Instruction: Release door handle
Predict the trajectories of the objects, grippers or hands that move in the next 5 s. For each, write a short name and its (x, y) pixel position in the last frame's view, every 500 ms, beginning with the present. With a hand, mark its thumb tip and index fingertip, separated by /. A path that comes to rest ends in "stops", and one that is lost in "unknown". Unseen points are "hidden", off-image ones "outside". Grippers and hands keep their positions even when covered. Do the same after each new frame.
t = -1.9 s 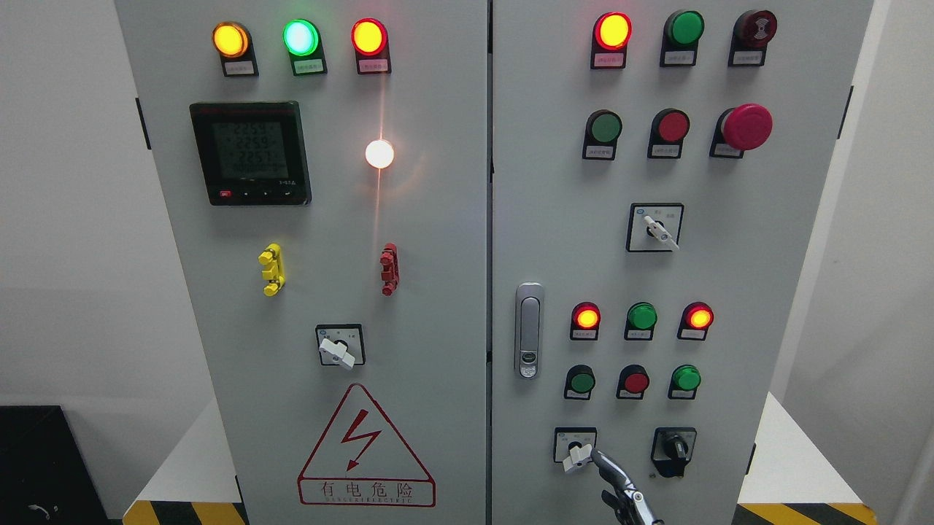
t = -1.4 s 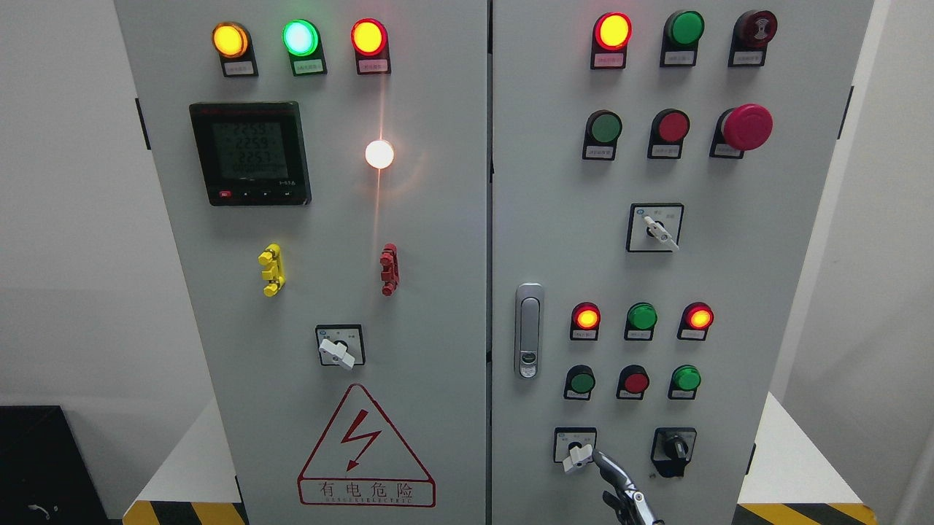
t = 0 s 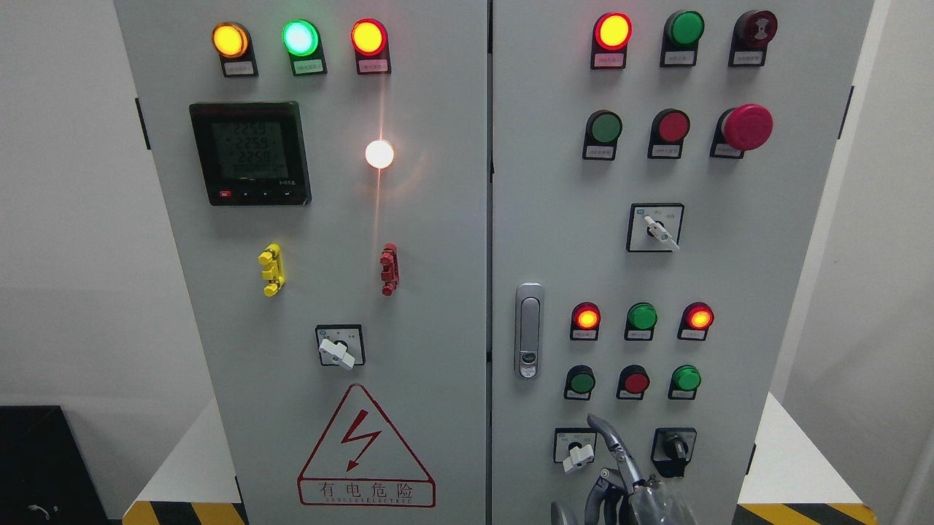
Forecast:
grey robot hand: (556, 505)/(590, 417) (546, 478)/(580, 392) (532, 462)/(567, 379) (517, 458)/(548, 377) (504, 450)/(532, 369) (500, 440)/(527, 361) (501, 437)/(527, 358) stops

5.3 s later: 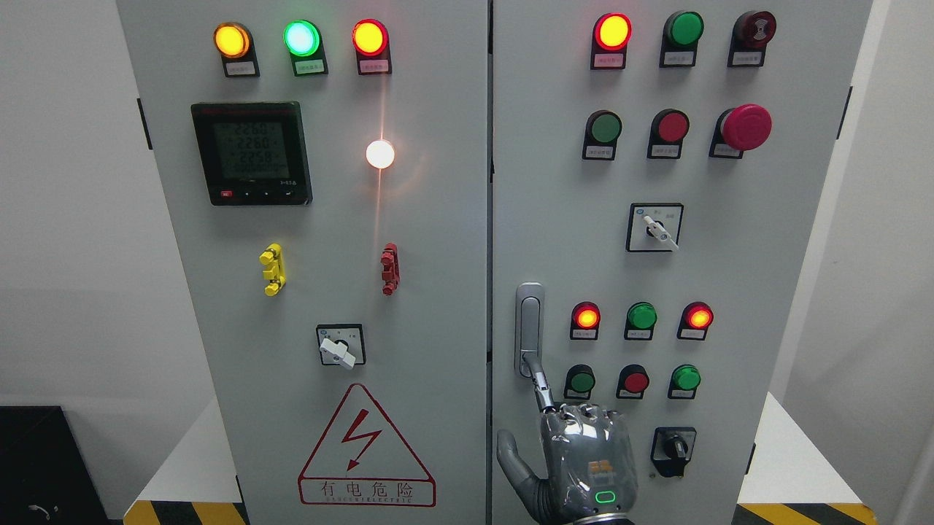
grey robot hand: (505, 432)/(530, 354) (504, 435)/(530, 356) (503, 436)/(529, 357) (502, 440)/(528, 360) (502, 444)/(528, 362) (502, 448)/(527, 365) (502, 449)/(527, 366) (502, 446)/(528, 367) (505, 445)/(531, 379) (511, 447)/(536, 397) (516, 450)/(542, 418)

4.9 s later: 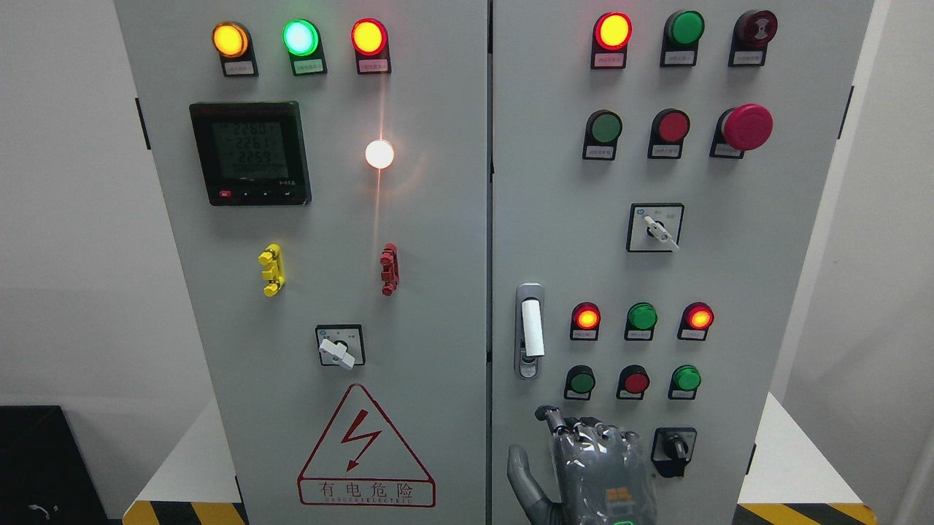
grey robot hand: (515, 448)/(540, 413) (520, 459)/(549, 442) (522, 465)/(557, 461) (520, 467)/(568, 474) (525, 436)/(575, 452) (520, 422)/(571, 435) (516, 417)/(566, 430) (514, 413)/(563, 424) (512, 408)/(562, 418) (512, 399)/(560, 409) (511, 387)/(561, 399)

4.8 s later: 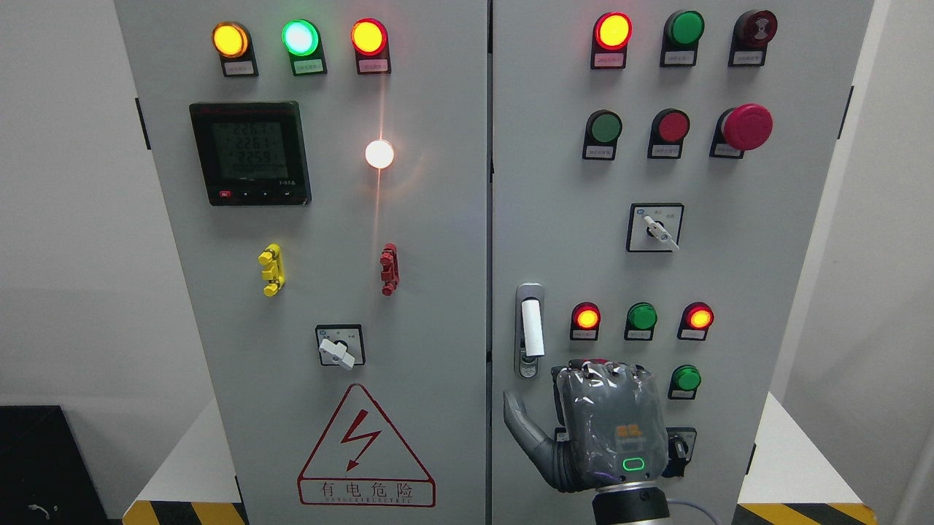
grey robot hand: (511, 392)/(560, 404) (512, 379)/(562, 391) (513, 371)/(562, 384) (514, 364)/(562, 377) (515, 360)/(562, 374) (517, 356)/(563, 370) (518, 353)/(563, 367) (518, 351)/(564, 367) stops

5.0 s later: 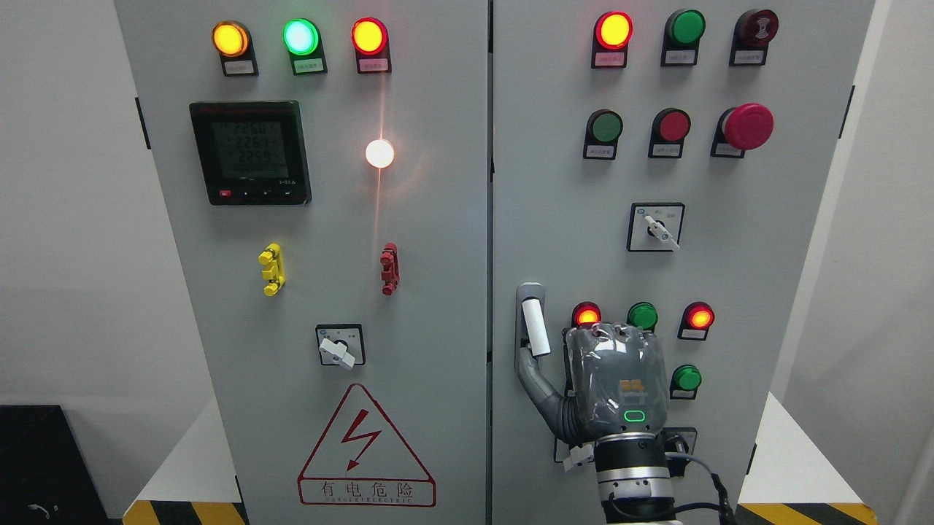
grey robot hand: (524, 347)/(569, 367) (525, 347)/(570, 367) (526, 346)/(570, 367) (527, 346)/(571, 367) (528, 346)/(572, 366) (531, 344)/(575, 366) (535, 344)/(577, 365) (537, 345)/(579, 365) (538, 345)/(580, 364) (541, 343)/(582, 362) (546, 340)/(586, 361)

